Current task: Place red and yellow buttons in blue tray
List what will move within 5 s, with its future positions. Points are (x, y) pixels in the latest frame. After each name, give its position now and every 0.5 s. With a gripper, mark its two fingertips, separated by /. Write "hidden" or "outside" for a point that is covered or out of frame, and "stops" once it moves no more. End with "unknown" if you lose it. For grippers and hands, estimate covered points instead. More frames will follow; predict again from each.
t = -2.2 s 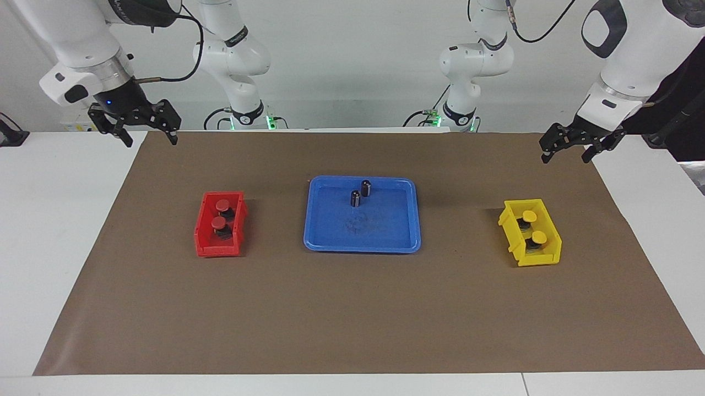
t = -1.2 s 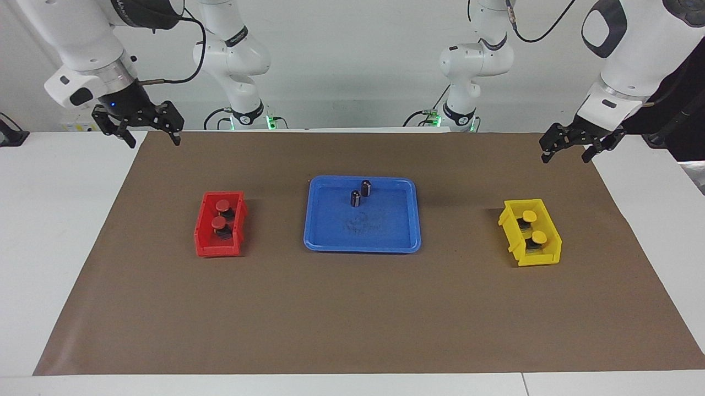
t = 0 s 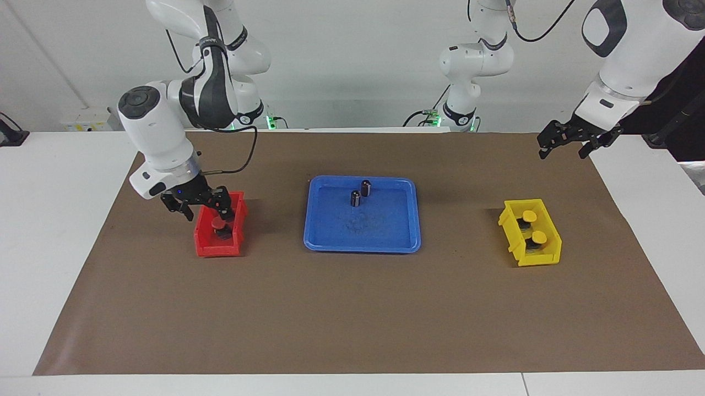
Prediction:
red push button: (221, 228) (221, 228) (221, 228) (221, 228) (217, 221) (274, 219) (336, 220) (355, 222) stops
yellow push button: (535, 241) (535, 241) (535, 241) (535, 241) (535, 241) (535, 241) (535, 241) (535, 241) (535, 241) (514, 226) (454, 218)
robot's left gripper: (545, 157)/(582, 156) (545, 150)/(583, 149) (545, 150)/(583, 149) (546, 150)/(583, 149) (552, 159)/(589, 157) (543, 219)/(566, 217) (534, 237)/(554, 236) (531, 238)/(551, 237) (534, 241)/(548, 240) (558, 216)/(573, 215) (432, 217)/(445, 214)
robot's right gripper: (191, 217)/(222, 216) (205, 226)/(229, 226) (207, 225)/(229, 224) (209, 226)/(229, 226) (208, 221)/(222, 221) (254, 216)/(271, 216) (334, 219)/(348, 220) (350, 220)/(364, 221) (327, 220)/(356, 224) (223, 194)/(255, 196) (203, 200)/(229, 199)

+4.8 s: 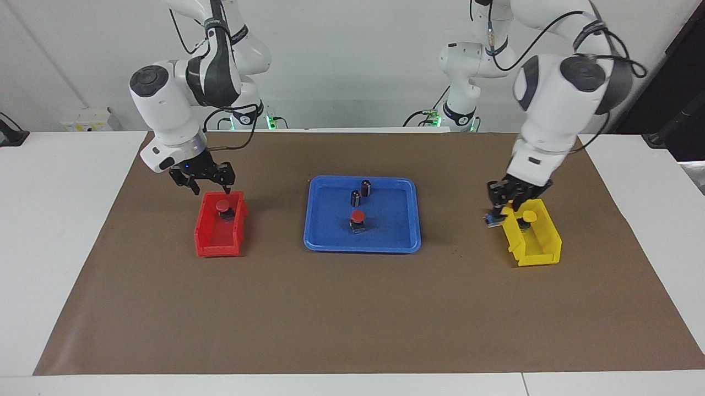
red push button: (225, 210) (225, 210) (225, 210) (225, 210) (220, 209) (251, 207) (329, 221) stops
yellow push button: (499, 216) (394, 221) (381, 222) stops
yellow push button: (527, 220) (527, 220) (527, 220) (527, 220) (527, 220) (527, 220) (527, 220) (527, 220) (527, 220) (519, 219) (462, 210)
robot's left gripper: (489, 213)/(504, 210) (391, 220)/(403, 217) (377, 222)/(389, 219) (388, 214)/(418, 207) (507, 206)/(543, 204) (540, 192)/(576, 192) (530, 213)/(554, 212) (525, 218)/(547, 217) (523, 221)/(543, 220) (528, 221)/(541, 220) (463, 211)/(476, 209)
robot's right gripper: (198, 193)/(226, 193) (207, 209)/(232, 208) (210, 210)/(233, 209) (211, 209)/(231, 208) (210, 206)/(224, 205) (240, 204)/(256, 203) (320, 219)/(334, 219) (322, 222)/(335, 221) (314, 221)/(338, 220) (243, 196)/(278, 201) (145, 146)/(185, 151)

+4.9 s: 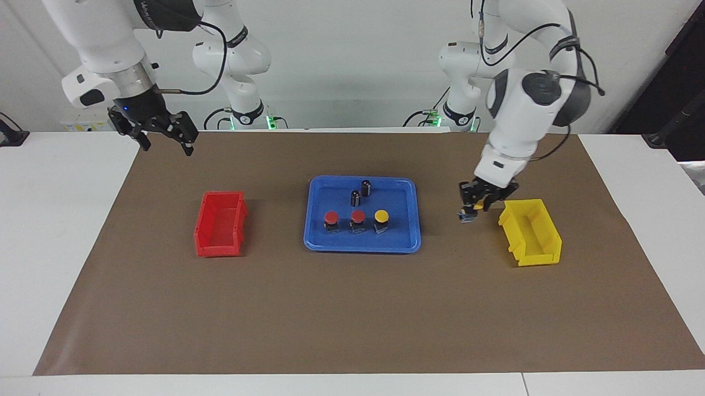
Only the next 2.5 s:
yellow push button: (471, 211) (415, 208) (404, 216) stops
robot's left gripper: (487, 211)/(501, 210) (412, 210)/(424, 209) (400, 217)/(413, 216) (395, 218)/(417, 216) (429, 206)/(461, 201) (508, 195)/(542, 193)
robot's right gripper: (155, 152)/(195, 157) (143, 141)/(183, 145) (150, 141)/(190, 144) stops

